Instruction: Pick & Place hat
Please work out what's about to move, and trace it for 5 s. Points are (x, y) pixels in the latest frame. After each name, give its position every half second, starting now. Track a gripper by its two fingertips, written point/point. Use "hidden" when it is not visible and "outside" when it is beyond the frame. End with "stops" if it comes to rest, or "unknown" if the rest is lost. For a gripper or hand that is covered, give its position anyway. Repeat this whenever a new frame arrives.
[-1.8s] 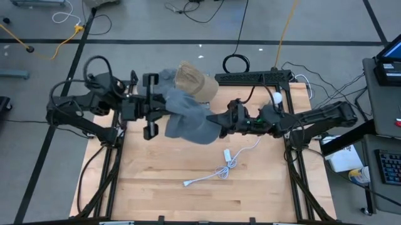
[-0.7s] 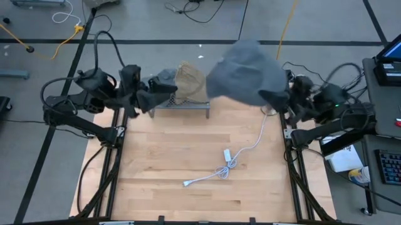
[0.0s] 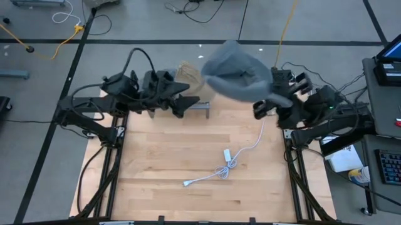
blue-gray baseball cap: (241, 74) (224, 84) (225, 80) (207, 80) (184, 81) (165, 81) (157, 80) (154, 80) (154, 82) (155, 84) (156, 85)
robot's left gripper: (200, 97)/(189, 86) (202, 88)/(190, 75) (200, 87)/(193, 78) (198, 85)/(197, 84) (183, 77)/(182, 76) (159, 67)/(159, 66) (149, 68)/(150, 67) (138, 61)/(139, 60) (145, 63)/(146, 63) (160, 67)/(160, 67) (170, 77)/(171, 77)
robot's right gripper: (262, 84)/(262, 84) (244, 92)/(244, 92) (244, 87)/(244, 87) (243, 83)/(245, 82) (250, 88)/(256, 83) (253, 91)/(259, 85) (252, 92)/(257, 87) (250, 96)/(254, 91) stops

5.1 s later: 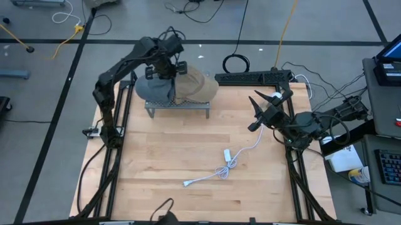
robot's left gripper: (171, 78)/(172, 78) (172, 80)/(176, 80) (164, 73)/(175, 72) (158, 73)/(168, 87) (146, 98)/(149, 114) (136, 104)/(142, 116) (147, 117)/(150, 129) (153, 126)/(154, 140) (157, 142)/(153, 156) (156, 140)/(151, 154) (157, 135)/(153, 148)
robot's right gripper: (250, 96)/(255, 91) (250, 97)/(254, 92) (245, 102)/(249, 97) (240, 108)/(244, 103) (230, 130)/(232, 125) (236, 141)/(237, 136) (242, 148)/(242, 143) (242, 149)/(242, 145) (245, 147)/(245, 142) (249, 139)/(249, 134) (253, 139)/(253, 134)

